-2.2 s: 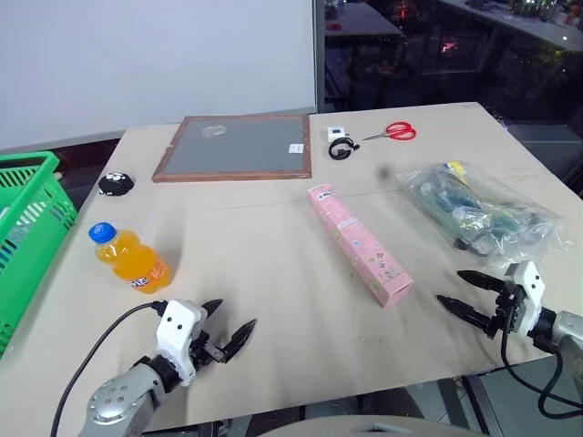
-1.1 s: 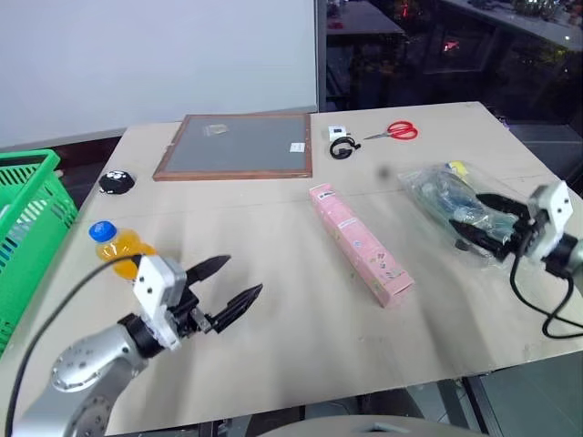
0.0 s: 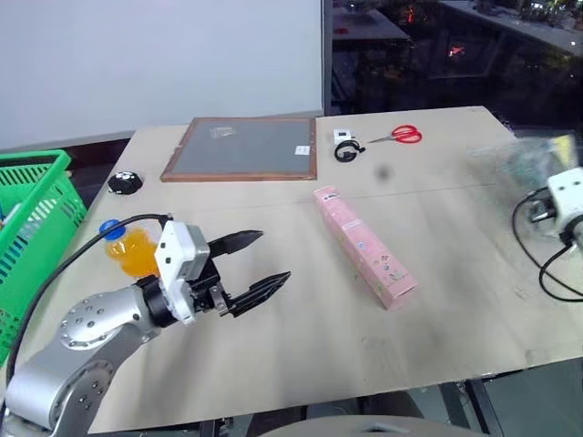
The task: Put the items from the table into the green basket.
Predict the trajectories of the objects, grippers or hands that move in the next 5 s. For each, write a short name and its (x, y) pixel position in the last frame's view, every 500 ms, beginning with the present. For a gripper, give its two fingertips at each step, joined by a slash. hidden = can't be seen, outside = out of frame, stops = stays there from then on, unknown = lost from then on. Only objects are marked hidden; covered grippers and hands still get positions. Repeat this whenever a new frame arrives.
orange soda bottle with blue cap: (139, 257) (131, 263) (134, 262) (138, 258) (140, 256) (150, 249) (168, 239) (167, 237) (143, 216) (58, 157) hidden
long pink box: (365, 248) (359, 248) (361, 248) (363, 248) (364, 248) (372, 249) (384, 252) stops
clear plastic bag of cables: (541, 180) (536, 161) (512, 176) (502, 182) (502, 183) (510, 188) (526, 197) stops
left gripper: (264, 232)/(291, 272) (266, 238)/(294, 275) (265, 247)/(292, 281) (258, 254)/(287, 283) (225, 270)/(262, 284) (159, 285)/(209, 284) (129, 271)/(182, 266) (147, 254)/(193, 248) (130, 216)/(174, 211) (44, 162)/(94, 164) outside
right gripper: (537, 185)/(527, 202) (507, 178)/(494, 198) (453, 195)/(437, 218) (421, 217)/(407, 242) (406, 214)/(394, 243) (382, 201)/(374, 236) (369, 194)/(363, 231) (368, 192)/(362, 231) (367, 190)/(360, 229) (358, 182)/(352, 222) (347, 168)/(342, 210)

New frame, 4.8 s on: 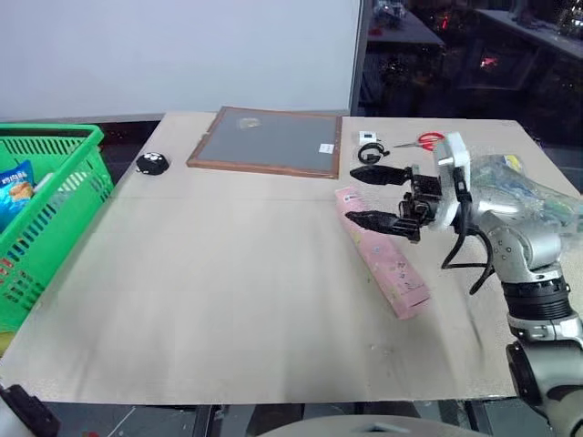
orange soda bottle with blue cap: hidden (13, 275) (13, 289) hidden hidden hidden hidden hidden (3, 310) (13, 287) (17, 283)
long pink box: (382, 253) (381, 253) (377, 251) (360, 248) (347, 244) (332, 236) (313, 228) (264, 236) (84, 167) (0, 159) (0, 193)
clear plastic bag of cables: (525, 198) (519, 200) (516, 196) (484, 184) (460, 178) (448, 174) (433, 169) (445, 173) (493, 181) (519, 192) (524, 197)
left gripper: outside outside (231, 189)/(265, 195) (289, 205)/(316, 214) (316, 209)/(340, 221) (308, 206)/(330, 220) (293, 206)/(314, 221) (250, 221)/(263, 245) (61, 157)/(94, 190) outside outside
right gripper: (350, 172)/(344, 214) (343, 161)/(338, 205) (400, 187)/(388, 220) (439, 210)/(419, 241) (475, 234)/(447, 263) (470, 227)/(443, 257) (467, 218)/(440, 248) (430, 204)/(412, 239) (381, 187)/(371, 225) (347, 187)/(343, 228) (340, 183)/(335, 227)

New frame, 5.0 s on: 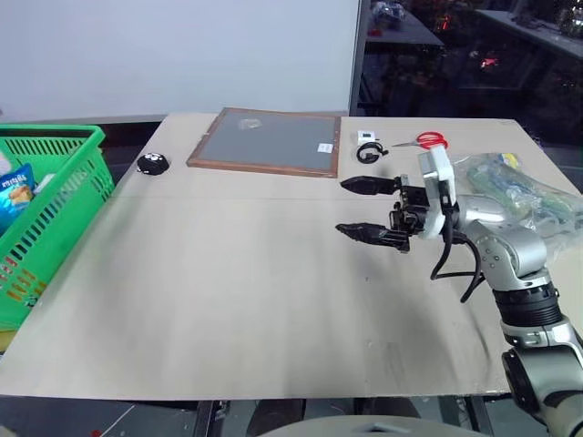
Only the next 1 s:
long pink box: (0, 193) (16, 196) (16, 204)
clear plastic bag of cables: (524, 197) (524, 197) (508, 195)
left gripper: outside (0, 166)/(20, 169) (196, 263)/(232, 277)
right gripper: (340, 183)/(335, 227) (345, 188)/(340, 229) (398, 229)/(383, 257)

